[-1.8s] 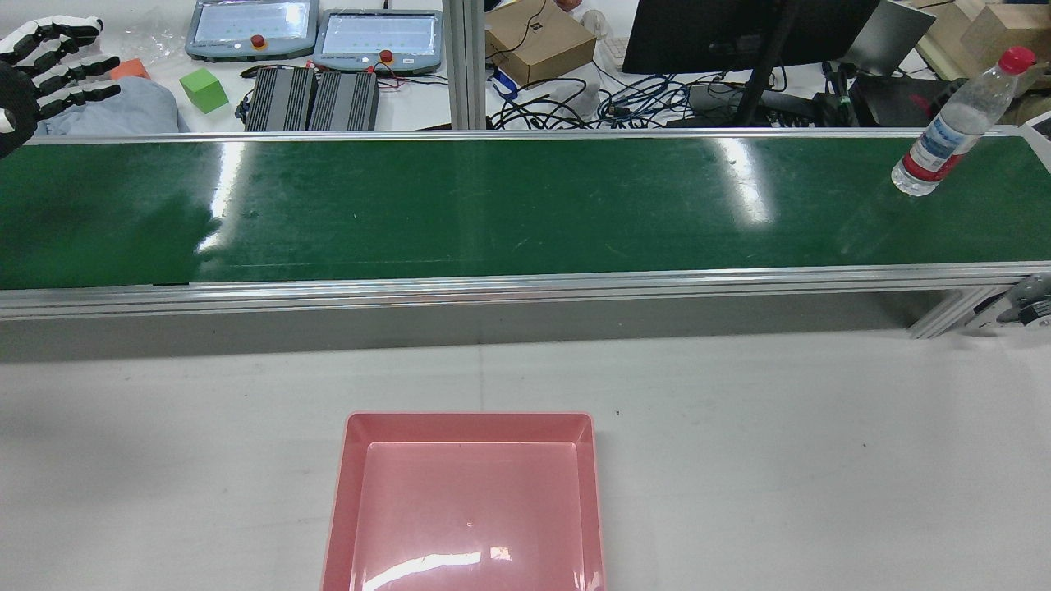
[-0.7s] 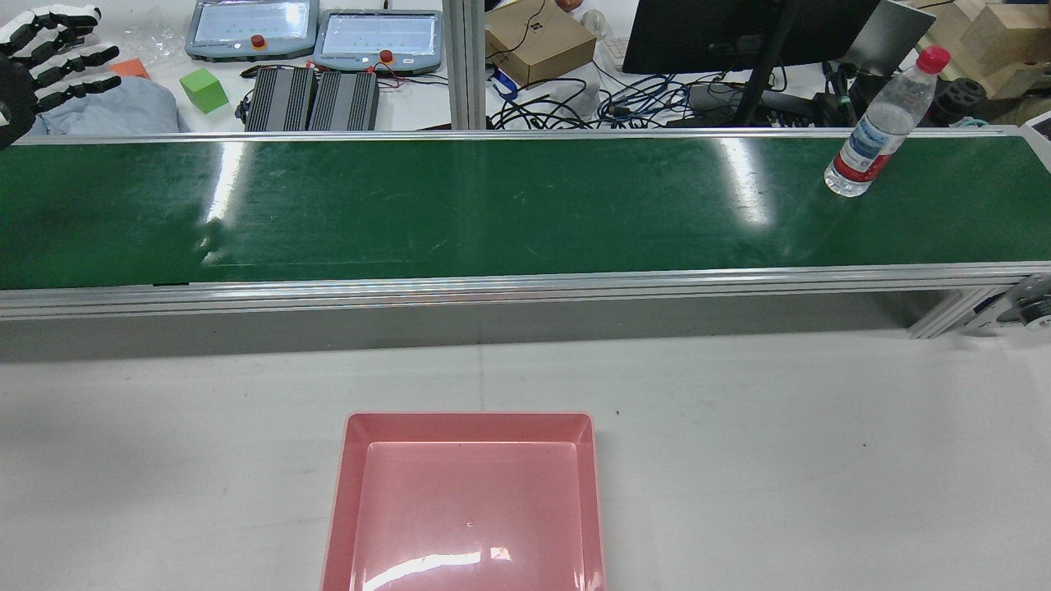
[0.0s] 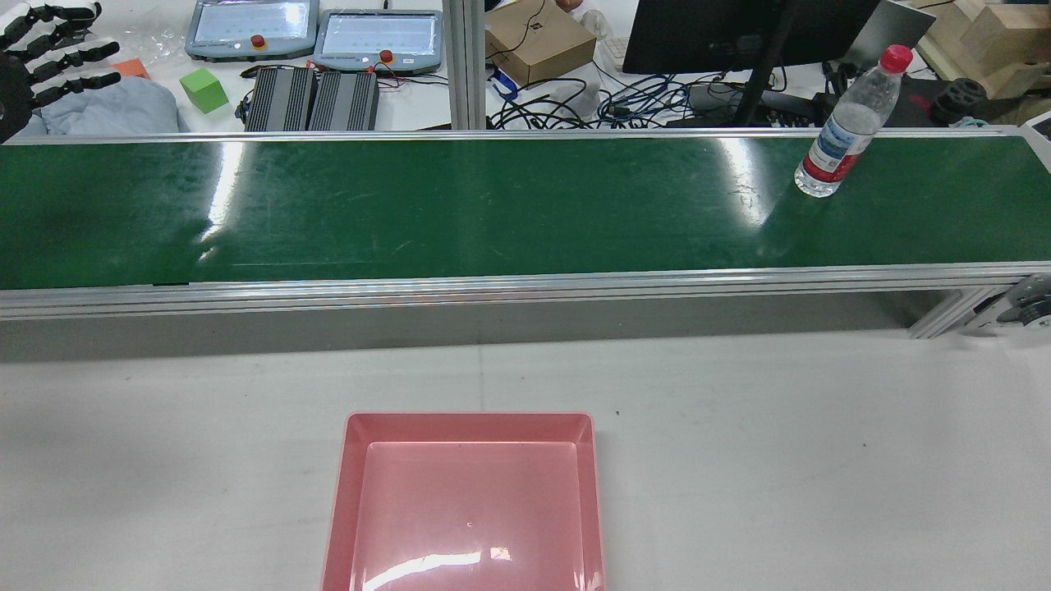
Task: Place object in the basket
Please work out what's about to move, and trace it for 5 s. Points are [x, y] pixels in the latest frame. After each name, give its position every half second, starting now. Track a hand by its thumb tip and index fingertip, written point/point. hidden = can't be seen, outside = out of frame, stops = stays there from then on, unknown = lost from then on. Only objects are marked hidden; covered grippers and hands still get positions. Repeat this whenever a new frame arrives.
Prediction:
clear plastic bottle with red cap: [851, 126] [833, 126] [813, 126] [792, 126] [771, 126] [740, 126] [712, 126] [700, 126] [676, 126] [642, 126] [614, 126]

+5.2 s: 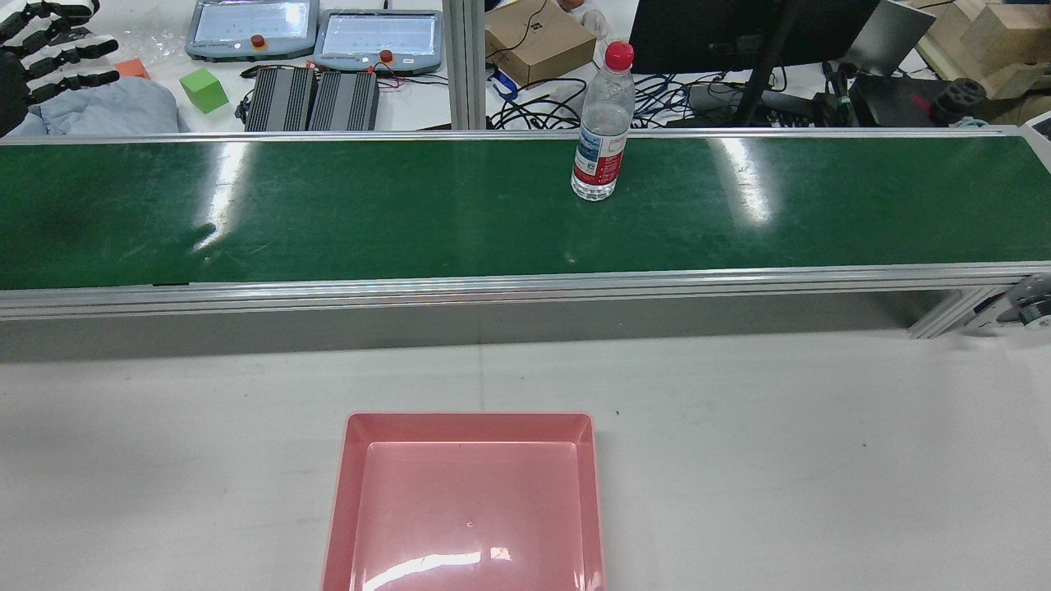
clear plastic bottle with red cap: [604, 126] [567, 126] [549, 126] [531, 126] [499, 126] [464, 126] [441, 126] [415, 126] [381, 126] [355, 126] [332, 126]
five-fingered robot hand: [0, 112]/[95, 2] [0, 107]/[87, 0] [4, 112]/[98, 2] [10, 116]/[107, 3] [52, 118]/[129, 7] [107, 118]/[158, 12] [138, 124]/[184, 19] [181, 142]/[222, 42] [191, 142]/[236, 44] [196, 147]/[244, 47] [202, 155]/[251, 53]

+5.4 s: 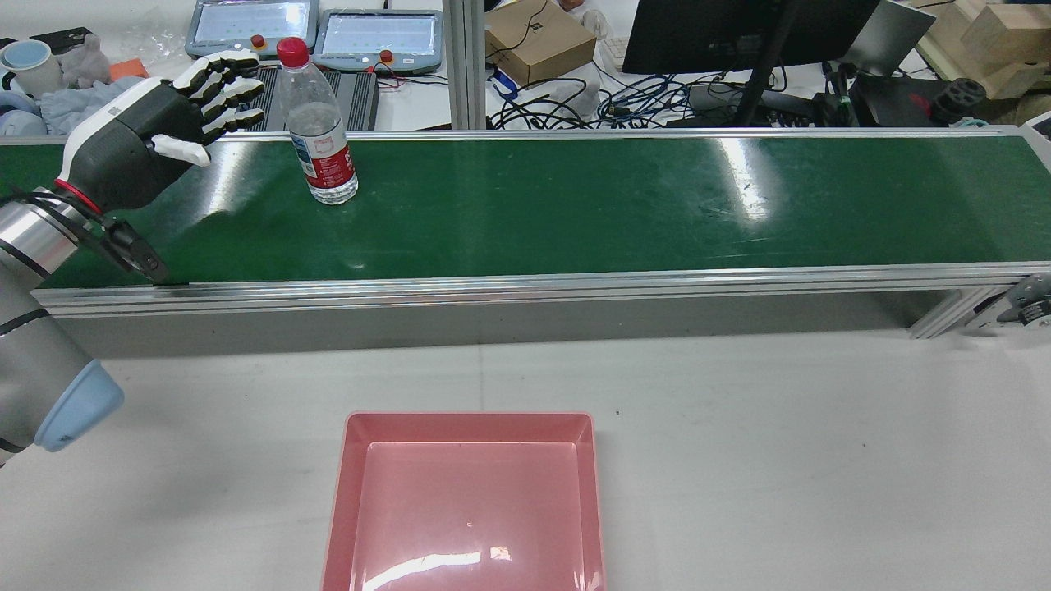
clear plastic bottle with red cap: [315, 126] [282, 126] [255, 126] [237, 125] [205, 114] [204, 110] [220, 109] [269, 157] [367, 271] [402, 298] [381, 302]
five-fingered robot hand: [207, 161]/[256, 57] [214, 157]/[262, 56] [219, 153]/[270, 56] [221, 153]/[271, 57] [223, 125]/[241, 99] [225, 120]/[240, 99] [240, 123]/[253, 100] [285, 180]/[300, 159] [385, 309]/[403, 295] [454, 348]/[444, 310] [369, 342]/[429, 305]

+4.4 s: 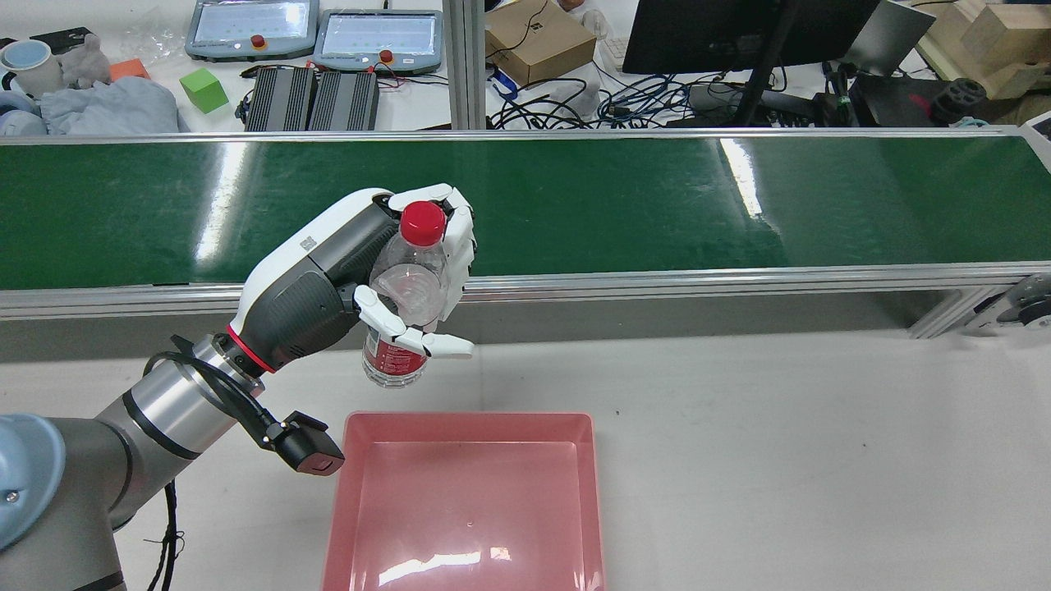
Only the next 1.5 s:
clear plastic bottle with red cap: [406, 297] [385, 301] [398, 429] [402, 523]
five-fingered robot hand: [470, 350]/[447, 310] [384, 343]/[432, 306] [358, 373]/[480, 177] [356, 378]/[491, 154]

